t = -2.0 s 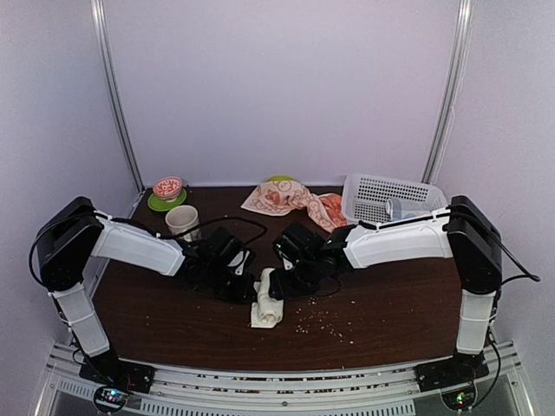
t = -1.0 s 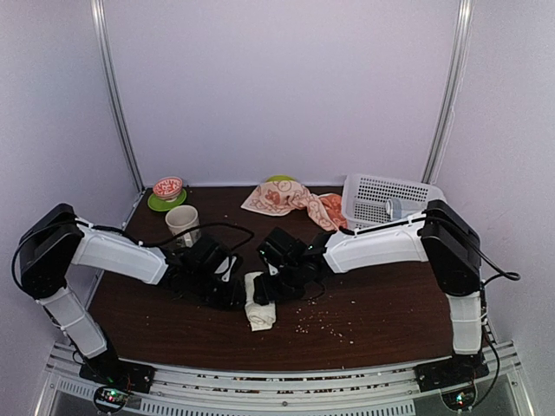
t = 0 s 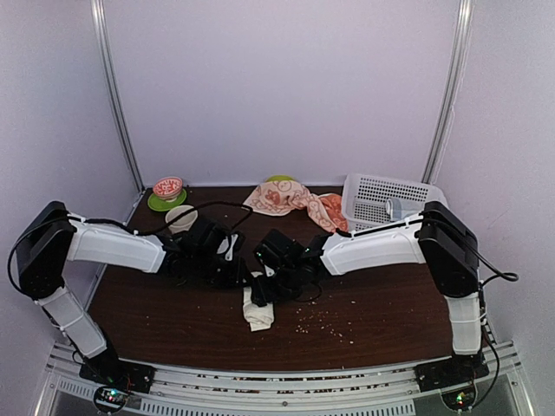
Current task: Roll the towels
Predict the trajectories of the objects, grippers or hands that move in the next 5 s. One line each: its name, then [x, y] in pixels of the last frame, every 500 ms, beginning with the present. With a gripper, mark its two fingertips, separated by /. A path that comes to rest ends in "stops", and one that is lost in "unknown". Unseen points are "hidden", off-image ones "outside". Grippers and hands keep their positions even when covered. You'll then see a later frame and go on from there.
robot's left gripper: [252, 283]/[255, 282] [261, 284]/[262, 284] [262, 284]/[263, 284] [265, 285]/[266, 285] [266, 285]/[267, 285] [259, 288]/[260, 288] [249, 289]/[255, 288] [251, 292]/[254, 292] stops
robot's right gripper: [254, 300]/[275, 295] [254, 300]/[277, 295] [257, 307]/[283, 301] [259, 324]/[284, 315] [271, 331]/[296, 321] [259, 306]/[283, 305] [260, 308]/[283, 306] [259, 308]/[285, 306] [251, 303]/[277, 304] [244, 304]/[269, 306] [249, 308]/[262, 308]

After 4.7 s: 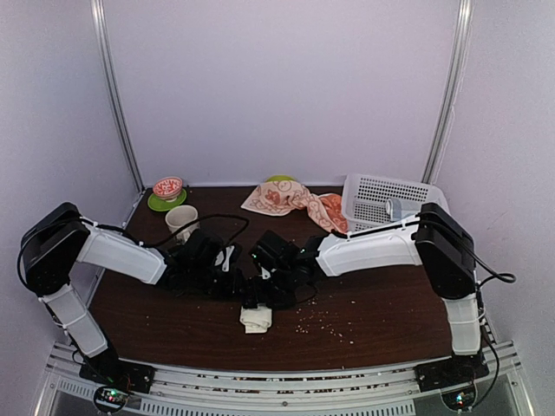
cream white towel: [258, 305] [256, 305] [297, 280] [337, 250] [377, 220] [404, 204] [408, 212] [403, 214] [392, 213] [385, 223] [376, 250]
light blue rolled towel: [408, 211] [408, 211] [408, 211] [408, 211] [408, 211] [408, 211] [408, 211] [408, 211] [408, 214] [409, 222] [406, 243]
white plastic basket: [395, 211] [395, 211] [395, 211] [395, 211] [395, 211] [395, 211] [395, 211] [395, 211] [396, 212] [397, 220] [394, 242]
orange patterned towel: [299, 205] [299, 205] [299, 205] [299, 205] [299, 205] [299, 205] [299, 205] [299, 205] [299, 206] [300, 210] [299, 228]
robot's left gripper: [251, 293]/[254, 293] [249, 293]/[251, 292] [242, 273]/[249, 272] [240, 272]/[247, 271] [245, 272]/[253, 271] [251, 264]/[258, 263] [249, 259]/[256, 258] [252, 248]/[258, 247] [254, 244]/[261, 242] [256, 247]/[263, 245] [259, 246]/[270, 242]
robot's right gripper: [244, 307]/[268, 307] [252, 306]/[259, 307] [293, 279]/[300, 279] [374, 186]/[380, 188] [402, 188]/[406, 193] [407, 205]/[410, 211] [409, 214]/[412, 219] [407, 208]/[410, 213] [388, 213]/[392, 217] [382, 228]/[387, 232] [372, 258]/[378, 261]

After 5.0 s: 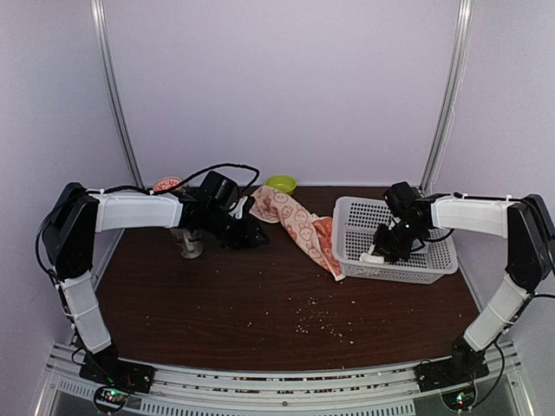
cream white towel: [376, 249] [368, 275] [360, 285] [363, 278] [385, 272] [399, 272] [395, 276] [390, 280] [388, 285] stops
light blue rolled towel: [406, 242] [402, 264] [397, 274] [402, 271] [395, 274] [389, 274] [387, 272] stops
white plastic basket: [394, 241] [390, 263] [387, 273] [387, 273] [381, 275] [376, 276] stops
orange patterned towel: [299, 226] [299, 254] [295, 263] [293, 263] [291, 266] stops
robot's left gripper: [259, 246]/[269, 242] [284, 239]/[302, 236] [302, 254]/[323, 253] [314, 256]/[325, 255] [317, 254]/[320, 254] [308, 257]/[310, 256] stops
robot's right gripper: [373, 255]/[378, 258] [362, 283]/[369, 285] [355, 293]/[361, 294] [359, 280]/[365, 281] [391, 251]/[396, 255] [401, 270]/[404, 276] [397, 280]/[400, 286] [391, 275]/[394, 281] [387, 280]/[390, 286] [382, 283]/[395, 300] [376, 271]/[398, 295]

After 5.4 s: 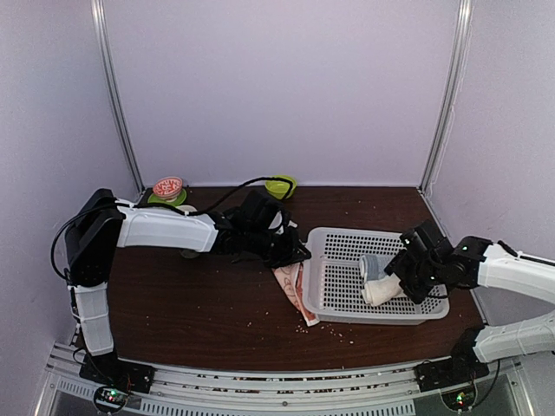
robot's right gripper: [387, 270]/[405, 289] [402, 288]/[409, 296] [394, 271]/[412, 290] [392, 266]/[414, 283] [378, 291]/[396, 295] [387, 305]/[400, 306] [385, 310]/[402, 311] [382, 292]/[399, 295] [373, 288]/[396, 291] [376, 274]/[404, 278] [356, 245]/[381, 250]

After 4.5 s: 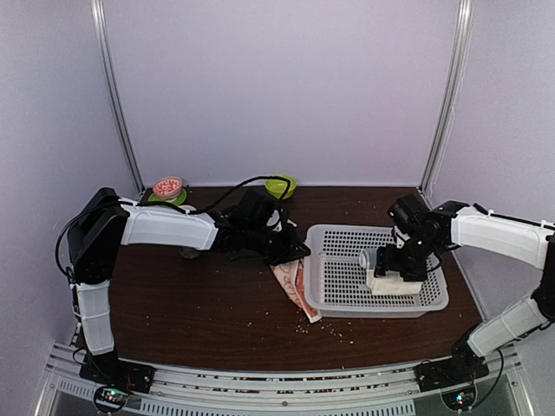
robot's left gripper: [306, 254]/[308, 254] [306, 254]/[308, 253] [306, 254]/[308, 253] [306, 254]/[308, 253] [306, 254]/[307, 253] [306, 254]/[307, 253] [306, 253]/[307, 252] [300, 257]/[309, 252] [281, 241]/[300, 231] [227, 247]/[246, 241] [211, 267]/[229, 260]
robot's right gripper: [376, 274]/[404, 278] [356, 245]/[381, 250] [321, 254]/[343, 256] [336, 251]/[359, 253] [347, 258]/[368, 259] [348, 255]/[371, 257] [358, 241]/[382, 244] [381, 258]/[406, 261] [353, 279]/[376, 273] [344, 342]/[359, 333] [350, 321]/[369, 317]

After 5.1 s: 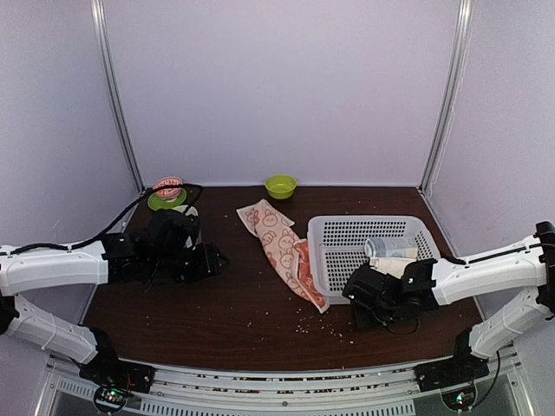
cream white towel: [395, 271] [392, 242] hidden hidden [390, 224] [390, 225] [390, 225] [390, 225] [390, 227] [390, 230] [391, 237]
light blue rolled towel: [391, 249] [389, 227] hidden hidden hidden hidden hidden hidden hidden hidden [384, 220]
white plastic basket: [376, 259] [374, 234] [376, 214] [372, 214] [369, 215] [369, 215] [369, 215] [369, 215] [371, 217] [373, 219] [374, 227]
orange patterned towel: [284, 252] [284, 236] [284, 215] [282, 213] [279, 211] [279, 210] [279, 210] [279, 210] [281, 230] [284, 256] [286, 276]
robot's left gripper: [210, 268]/[228, 261] [222, 277]/[241, 272] [233, 276]/[252, 272] [237, 268]/[256, 265] [266, 250]/[286, 244] [280, 240]/[304, 226] [291, 228]/[308, 212] [292, 225]/[293, 225] [278, 227]/[278, 226] [259, 252]/[259, 252] [259, 270]/[260, 270]
robot's right gripper: [353, 314]/[373, 311] [360, 281]/[380, 282] [365, 251]/[384, 257] [353, 253]/[374, 256] [350, 258]/[372, 261] [366, 253]/[388, 258] [366, 254]/[387, 259] [365, 254]/[386, 260] [368, 257]/[389, 262] [373, 259]/[395, 264] [373, 267]/[399, 272]

